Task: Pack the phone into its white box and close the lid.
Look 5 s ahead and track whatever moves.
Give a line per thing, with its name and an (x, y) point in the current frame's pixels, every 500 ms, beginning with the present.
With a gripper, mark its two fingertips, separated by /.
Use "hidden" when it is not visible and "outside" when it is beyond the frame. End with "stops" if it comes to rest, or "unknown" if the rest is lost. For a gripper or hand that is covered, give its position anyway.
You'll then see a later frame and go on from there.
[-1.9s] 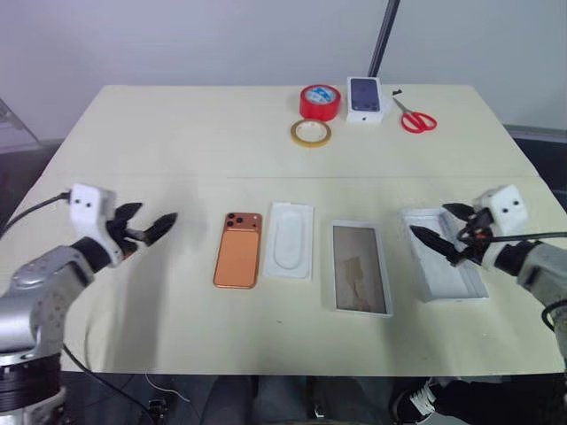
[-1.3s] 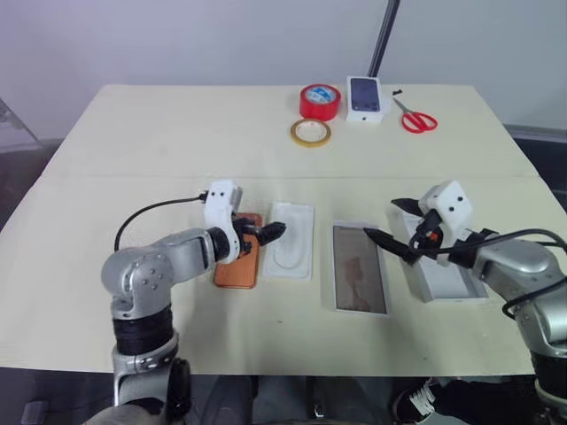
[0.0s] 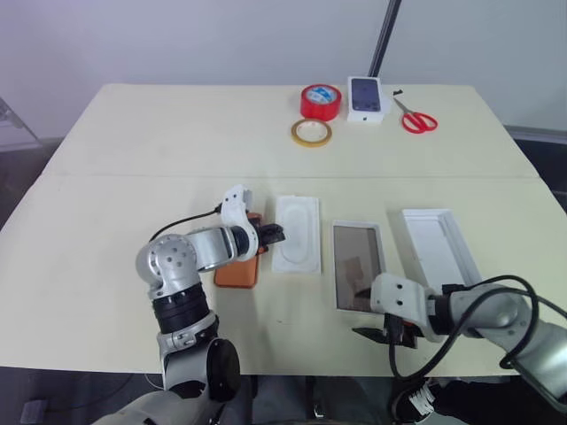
white molded insert tray: (297, 235) (288, 218) (277, 199) (295, 216) (298, 221) (299, 220) (313, 219) (313, 220) (312, 221) (311, 223) (307, 227)
white box base with brown interior: (360, 267) (339, 248) (314, 224) (312, 224) (312, 224) (312, 224) (312, 224) (312, 224) (312, 224) (310, 226) (307, 228)
left gripper: (283, 230)/(285, 237) (272, 213)/(274, 220) (260, 195)/(263, 201) (283, 212)/(286, 217) (294, 196)/(283, 205) (240, 210)/(218, 197) (242, 235)/(223, 216) (242, 239)/(223, 220) (240, 239)/(223, 220) (238, 238)/(220, 220) (236, 234)/(216, 217)
right gripper: (352, 329)/(354, 295) (334, 305)/(336, 275) (311, 280)/(314, 242) (345, 259)/(354, 225) (339, 222)/(343, 212) (293, 212)/(296, 210) (300, 220)/(303, 217) (298, 221)/(300, 218) (290, 218)/(292, 216) (293, 233)/(295, 230) (299, 243)/(299, 239)

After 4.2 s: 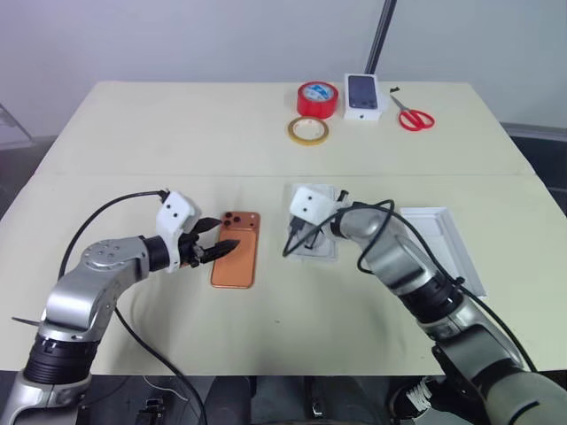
orange phone: (237, 251) (237, 251) (237, 251) (237, 251) (237, 251) (238, 250) (239, 249) (242, 247) (255, 211) (283, 218) (312, 224)
left gripper: (240, 241)/(222, 221) (237, 236)/(218, 219) (231, 238)/(210, 226) (219, 248)/(193, 248) (233, 252)/(211, 253) (243, 253)/(223, 254) (246, 249)/(229, 252) (241, 237)/(229, 243) (247, 203)/(239, 211) (278, 206)/(269, 214) (308, 210)/(299, 216)
right gripper: (290, 228)/(292, 225) (295, 237)/(297, 234) (287, 244)/(288, 241) (258, 249)/(259, 245) (258, 253)/(258, 249) (258, 254)/(259, 250) (259, 253)/(260, 249) (269, 242)/(270, 239) (330, 209)/(331, 206) (349, 214)/(351, 212) (368, 219)/(370, 217)

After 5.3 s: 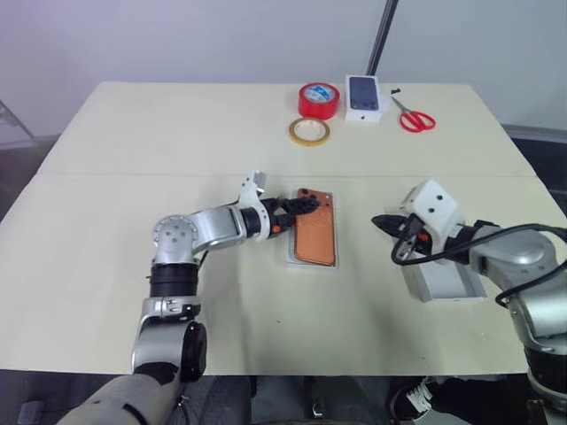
left gripper: (320, 203)/(301, 218) (252, 208)/(242, 220) (259, 221)/(255, 224) (239, 232)/(237, 234) (238, 231)/(235, 233) (238, 231)/(236, 233) (240, 232)/(237, 234) (242, 233)/(239, 235) (244, 237)/(242, 240) (241, 250)/(239, 253) (241, 251)/(238, 253)
right gripper: (371, 220)/(373, 218) (359, 223)/(361, 220) (316, 205)/(319, 203) (289, 220)/(291, 217) (288, 223)/(291, 221) (284, 229)/(287, 227) (288, 232)/(291, 229) (287, 236)/(289, 233) (290, 239)/(291, 235) (285, 237)/(285, 233) (300, 238)/(301, 235)

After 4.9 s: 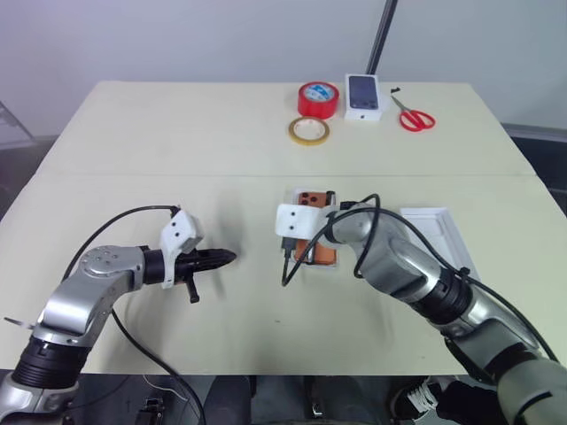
orange phone: (315, 228) (312, 228) (312, 228) (312, 228) (312, 228) (311, 228) (317, 231) (349, 248) (363, 259) (375, 268) (375, 268)
white molded insert tray: (311, 228) (311, 228) (311, 228) (311, 228) (311, 228) (311, 228) (318, 231) (349, 248) (364, 259) (376, 268) (376, 268)
white box base with brown interior: (311, 229) (311, 229) (311, 229) (311, 229) (311, 229) (311, 229) (318, 233) (349, 249) (364, 260) (376, 269) (376, 269)
left gripper: (237, 255)/(234, 258) (257, 234)/(255, 236) (270, 229)/(268, 232) (267, 237)/(264, 240) (264, 244)/(261, 247) (267, 239)/(264, 242) (290, 237)/(288, 239) (324, 259)/(321, 262) (321, 258)/(318, 261) (313, 257)/(310, 259) (300, 264)/(298, 266)
right gripper: (289, 239)/(290, 236) (343, 236)/(344, 233) (344, 233)/(346, 230) (332, 231)/(334, 228) (331, 241)/(332, 238) (328, 241)/(330, 238) (337, 240)/(339, 237) (369, 248)/(372, 245) (396, 250)/(400, 244) (414, 259)/(425, 243) (406, 260)/(418, 257)

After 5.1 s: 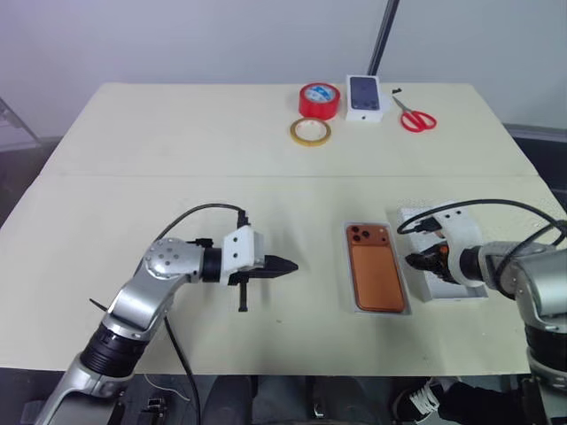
white box lid with orange phone picture: (442, 253) (427, 204) (316, 226) (340, 250) (359, 259) (361, 259) (376, 264) (381, 265) (382, 267) (381, 268) (376, 269)
left gripper: (299, 267)/(296, 268) (293, 256)/(291, 259) (271, 213)/(268, 216) (329, 240)/(326, 243) (346, 242)/(343, 244) (324, 250)/(322, 252) (342, 256)/(339, 258) (348, 259)/(346, 261) (348, 263)/(346, 265) (352, 244)/(349, 245) (352, 242)/(349, 243)
right gripper: (405, 259)/(415, 260) (405, 209)/(413, 212) (301, 225)/(312, 229) (356, 227)/(363, 232) (413, 225)/(418, 206) (398, 245)/(400, 243) (397, 256)/(400, 252) (400, 260)/(403, 257) (404, 267)/(406, 264) (416, 271)/(418, 268) (397, 293)/(400, 291)

